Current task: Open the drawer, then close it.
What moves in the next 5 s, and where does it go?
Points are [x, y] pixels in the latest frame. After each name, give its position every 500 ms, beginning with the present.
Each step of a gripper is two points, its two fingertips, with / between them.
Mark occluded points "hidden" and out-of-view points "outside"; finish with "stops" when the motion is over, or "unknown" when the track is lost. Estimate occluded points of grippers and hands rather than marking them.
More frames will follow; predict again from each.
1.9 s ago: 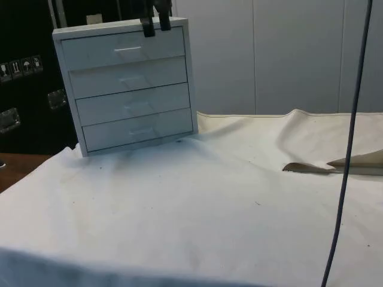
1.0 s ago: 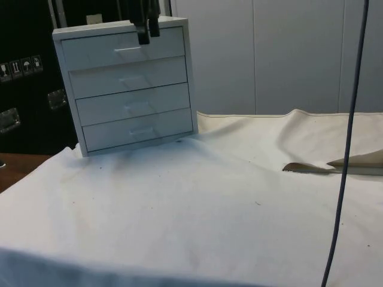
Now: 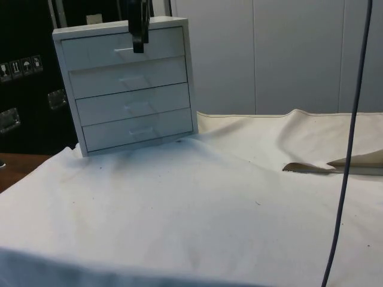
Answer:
black two-finger gripper: [139, 51]/[144, 42] [134, 60]/[138, 49] [129, 69]/[131, 55] [132, 68]/[135, 54] [135, 68]/[138, 55] [135, 68]/[137, 56] [136, 67]/[138, 57] [135, 69]/[138, 60] [135, 71]/[138, 63] [134, 72]/[138, 64] [131, 65]/[136, 59]

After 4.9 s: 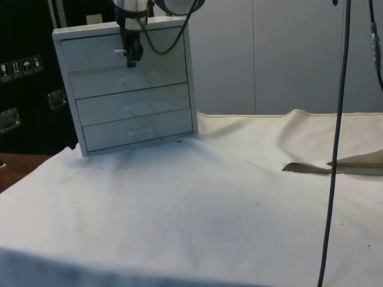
white drawer with handle: [124, 49] [124, 50] [125, 51] [126, 53] [128, 55] [130, 58] [130, 58] [129, 56] [130, 63] stops
black two-finger gripper: [131, 66]/[136, 59] [130, 63]/[135, 57] [130, 62]/[134, 55] [133, 66]/[137, 59] [136, 71]/[140, 64] [138, 76]/[142, 69] [139, 80]/[143, 73] [142, 91]/[147, 85] [143, 109]/[149, 105] [143, 118]/[149, 114] [144, 116]/[149, 112]

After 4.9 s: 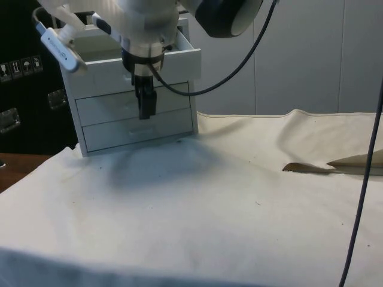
white drawer with handle: [130, 63] [130, 63] [130, 63] [130, 63] [130, 61] [128, 57] [127, 53] [125, 50] stops
black two-finger gripper: [144, 118]/[150, 114] [141, 108]/[146, 104] [139, 95]/[143, 91] [139, 80]/[142, 76] [138, 69]/[141, 66] [135, 62]/[138, 59] [132, 55]/[135, 52] [129, 49]/[131, 47] [125, 48]/[127, 47] [123, 44]/[126, 42] [125, 37]/[127, 35]

